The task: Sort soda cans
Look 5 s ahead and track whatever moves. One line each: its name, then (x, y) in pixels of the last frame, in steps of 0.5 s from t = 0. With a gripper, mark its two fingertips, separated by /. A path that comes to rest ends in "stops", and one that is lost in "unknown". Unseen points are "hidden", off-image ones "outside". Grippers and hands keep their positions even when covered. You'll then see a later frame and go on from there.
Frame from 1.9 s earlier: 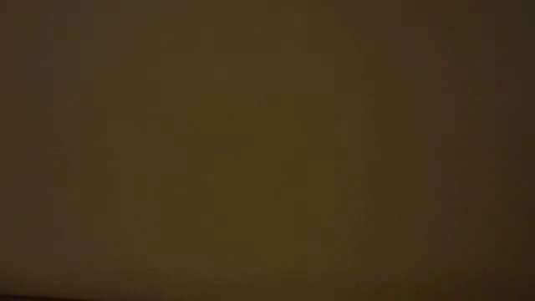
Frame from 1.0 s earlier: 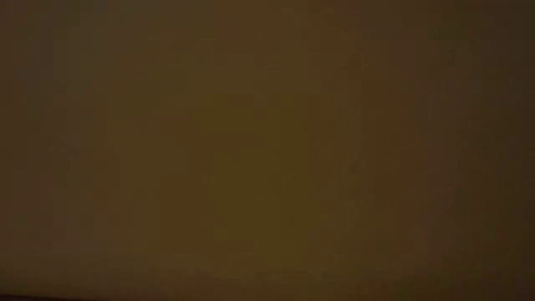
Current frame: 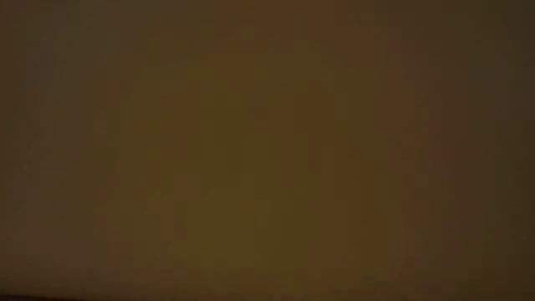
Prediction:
yellow plastic bin: (267, 125) (267, 125) (267, 125) (267, 125) (267, 125) (267, 125) (267, 125) (267, 125) (267, 125) (267, 125) (278, 130)

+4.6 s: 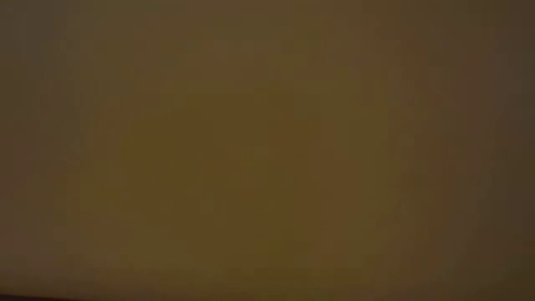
yellow plastic bin: (267, 125) (281, 132) (294, 138) (272, 141) (265, 142) stops
black gripper: outside outside (186, 46)/(186, 46) (202, 108)/(181, 108) (206, 98)/(182, 97) (194, 62)/(179, 58) (208, 29)/(201, 25) (230, 22)/(226, 22) (242, 15)/(239, 16) (249, 19)/(245, 21) (252, 24)/(249, 25)

